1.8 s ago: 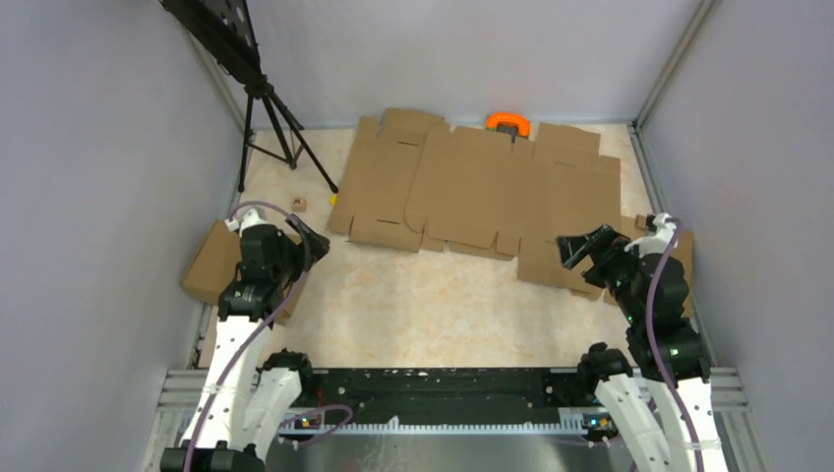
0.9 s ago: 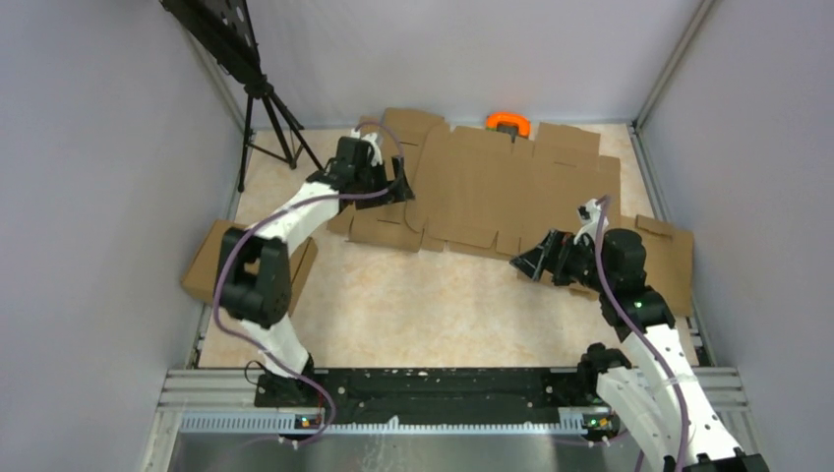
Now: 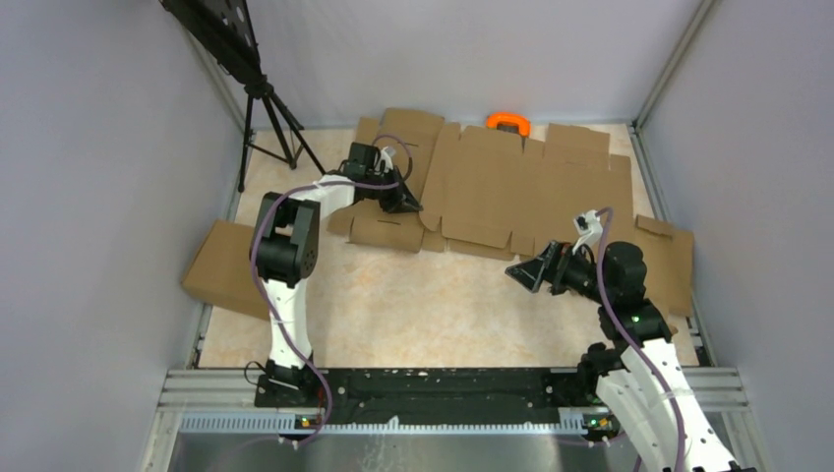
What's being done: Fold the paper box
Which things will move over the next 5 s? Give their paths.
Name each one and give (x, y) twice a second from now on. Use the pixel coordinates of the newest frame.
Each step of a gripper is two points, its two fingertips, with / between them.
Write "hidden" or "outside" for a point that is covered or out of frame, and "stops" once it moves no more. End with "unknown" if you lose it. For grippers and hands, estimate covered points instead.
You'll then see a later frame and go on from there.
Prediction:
large flat cardboard box blank: (524, 197) (519, 200) (517, 201) (516, 202) (517, 202) (520, 202) (523, 202) (525, 201) (494, 187) (450, 212) (436, 227)
robot's left gripper: (422, 208)/(422, 208) (416, 199)/(416, 199) (376, 213)/(388, 207) (399, 212)/(420, 205) (409, 230)/(427, 223) (424, 220)/(432, 212) (433, 214)/(437, 210) (441, 211)/(441, 211) (416, 193)/(416, 193) (371, 233)/(371, 233) (344, 251)/(344, 251)
robot's right gripper: (508, 268)/(529, 267) (513, 269)/(536, 271) (525, 256)/(552, 268) (527, 257)/(553, 269) (528, 258)/(555, 268) (528, 257)/(554, 267) (527, 257)/(553, 266) (527, 258)/(553, 267) (528, 258)/(554, 267) (532, 249)/(561, 259) (536, 253)/(567, 266)

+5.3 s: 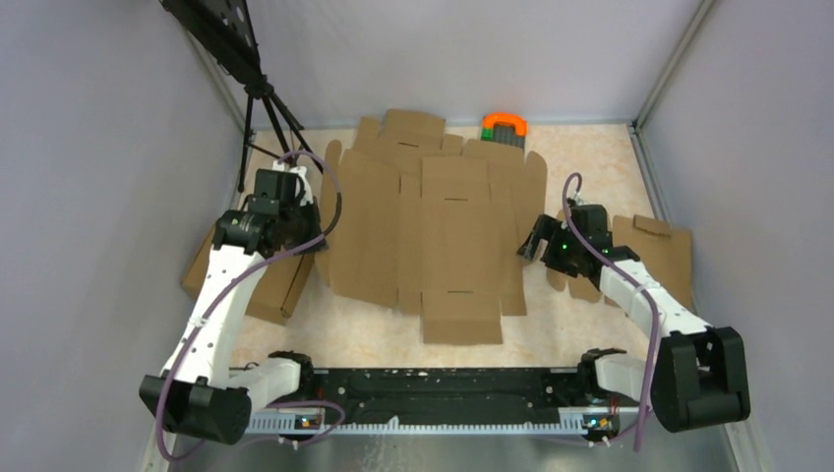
robot's left gripper: (325, 245)/(325, 245) (346, 241)/(350, 240) (342, 255)/(361, 250) (352, 257)/(360, 255) (362, 258)/(368, 256) (375, 250)/(375, 250) (388, 249)/(388, 249) (374, 264)/(382, 261) (342, 285)/(369, 280) (350, 292)/(378, 288) (320, 268)/(359, 267)
robot's right gripper: (519, 252)/(547, 263) (509, 265)/(533, 275) (507, 267)/(519, 272) (498, 265)/(507, 268) (483, 263)/(495, 262) (489, 268)/(496, 267) (491, 270)/(498, 269) (493, 270)/(500, 270) (494, 272)/(502, 271) (502, 276)/(509, 275) (508, 284)/(515, 283)

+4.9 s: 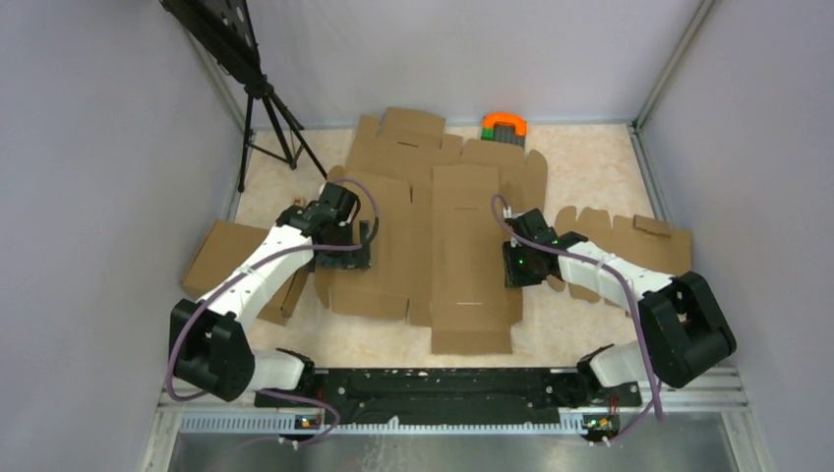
large flat cardboard box blank: (421, 252) (413, 254) (409, 254) (405, 253) (404, 253) (404, 254) (404, 257) (406, 265) (407, 269) (412, 274) (414, 275)
robot's left gripper: (325, 271)/(362, 269) (313, 266)/(351, 263) (361, 254)/(392, 251) (396, 212)/(424, 208) (401, 175)/(427, 174) (409, 183)/(427, 179) (417, 197)/(424, 194) (419, 204)/(427, 202) (423, 212)/(430, 212) (419, 225)/(427, 224) (427, 225)/(436, 225)
robot's right gripper: (508, 284)/(515, 283) (504, 285)/(512, 284) (500, 287)/(507, 285) (498, 285)/(505, 284) (497, 286)/(505, 284) (498, 288)/(505, 287) (498, 288)/(505, 287) (500, 289)/(506, 288) (497, 282)/(506, 281) (489, 270)/(517, 267) (497, 233)/(523, 236)

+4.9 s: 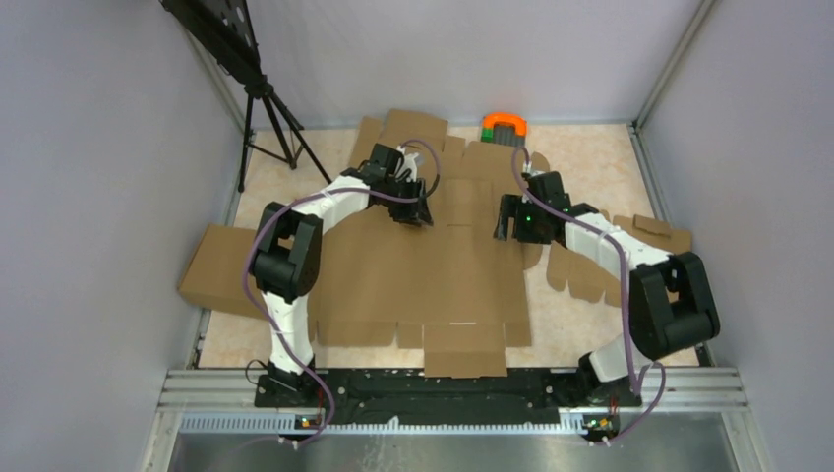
robot's left gripper: (423, 224)/(432, 223) (437, 231)/(447, 232) (456, 266)/(456, 266) (453, 272)/(453, 272) (450, 275)/(450, 275) (452, 276)/(452, 276) (453, 276)/(453, 276) (453, 276)/(453, 276) stops
robot's right gripper: (497, 235)/(523, 237) (501, 205)/(522, 211) (495, 201)/(513, 207) (502, 200)/(521, 206) (510, 199)/(528, 206) (505, 210)/(518, 217) (497, 209)/(509, 214) (493, 218)/(505, 219) (511, 227)/(511, 227) (514, 241)/(514, 241) (528, 233)/(532, 234)

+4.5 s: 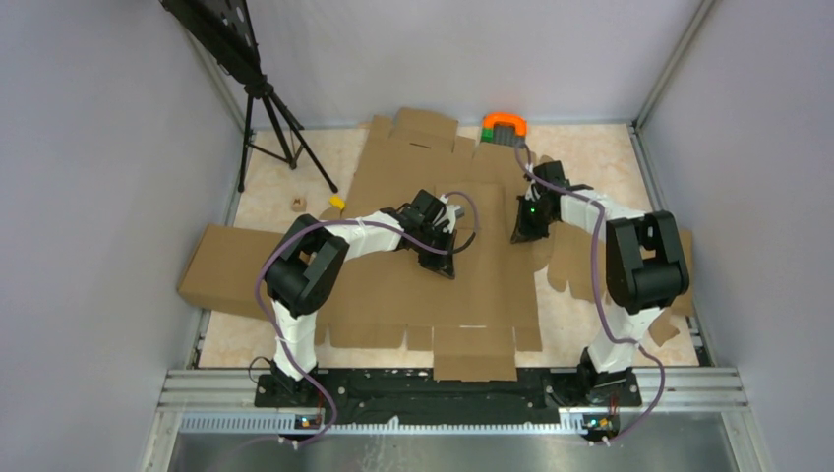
robot's left gripper: (454, 276)/(454, 276) (455, 268)/(455, 268) (460, 266)/(460, 266) (461, 268)/(461, 268) (462, 269)/(462, 269) (463, 270)/(463, 270) (463, 270)/(463, 270) (463, 270)/(463, 270) (462, 271)/(462, 271) (463, 300)/(480, 314) (490, 323)/(506, 358)
robot's right gripper: (514, 240)/(514, 240) (528, 234)/(533, 235) (523, 243)/(535, 245) (521, 247)/(532, 250) (522, 250)/(532, 254) (504, 243)/(512, 246) (505, 248)/(513, 251) (506, 260)/(514, 262) (510, 269)/(515, 270) stops

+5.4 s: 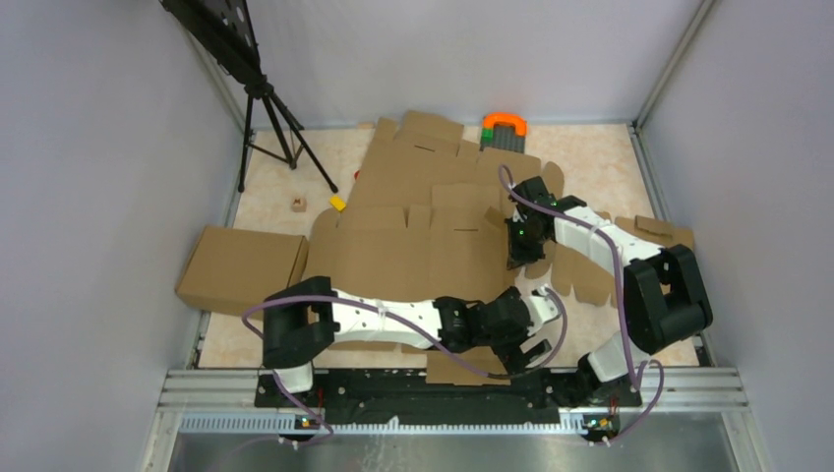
robot's left gripper: (511, 323)/(530, 359) (495, 325)/(507, 346) (490, 319)/(497, 331) (491, 328)/(491, 328) (489, 329)/(489, 329) (489, 327)/(489, 327) (485, 318)/(488, 325) (486, 323)/(486, 323) (482, 316)/(483, 320) (469, 302)/(482, 322) (446, 296)/(470, 322)
robot's right gripper: (509, 267)/(509, 267) (509, 267)/(509, 267) (508, 269)/(508, 269) (498, 266)/(502, 266) (489, 242)/(508, 241) (480, 230)/(501, 227) (482, 256)/(501, 252) (479, 258)/(499, 256) (483, 264)/(497, 263) stops

